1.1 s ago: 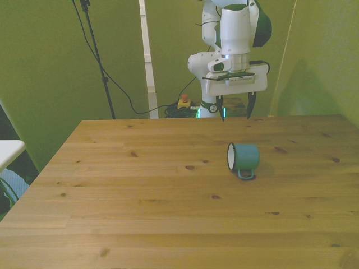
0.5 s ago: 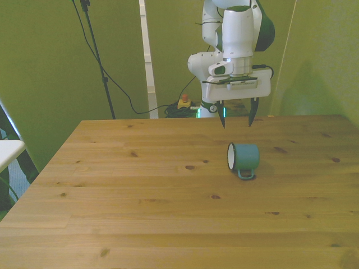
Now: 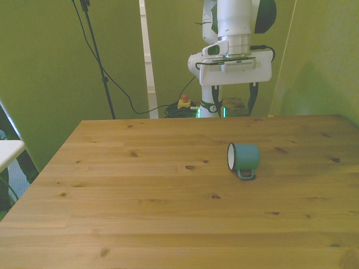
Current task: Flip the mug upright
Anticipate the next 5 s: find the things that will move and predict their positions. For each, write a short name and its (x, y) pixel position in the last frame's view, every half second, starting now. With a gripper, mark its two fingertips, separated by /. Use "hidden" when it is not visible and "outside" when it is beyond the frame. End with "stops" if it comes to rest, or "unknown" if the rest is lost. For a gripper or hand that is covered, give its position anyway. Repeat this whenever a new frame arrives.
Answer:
teal enamel mug: (243, 159) (243, 159) (243, 159) (243, 159) (243, 159) (243, 159) (243, 159) (244, 159) (248, 158) (252, 157) (252, 156)
gripper: (221, 113)/(247, 112) (211, 119)/(238, 116) (211, 141)/(237, 133) (223, 153)/(246, 141) (235, 154)/(255, 138) (236, 151)/(254, 132) (246, 152)/(262, 131) (246, 151)/(260, 129) (248, 148)/(258, 133) (245, 144)/(250, 137) (246, 141)/(246, 141)

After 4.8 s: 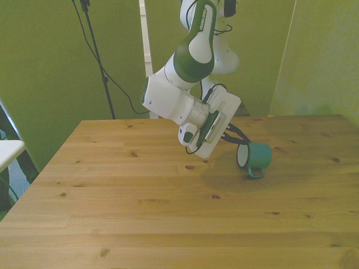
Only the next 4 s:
teal enamel mug: (254, 157) (250, 155) (257, 145) (255, 147) (249, 153) (239, 159) (233, 166) (232, 169) (232, 170)
gripper: (246, 141)/(247, 139) (247, 137)/(247, 137) (259, 126)/(259, 126) (259, 130)/(259, 130) (258, 139)/(258, 139) (250, 142)/(250, 142) (248, 155)/(248, 155) (249, 159)/(249, 159) (240, 158)/(250, 159)

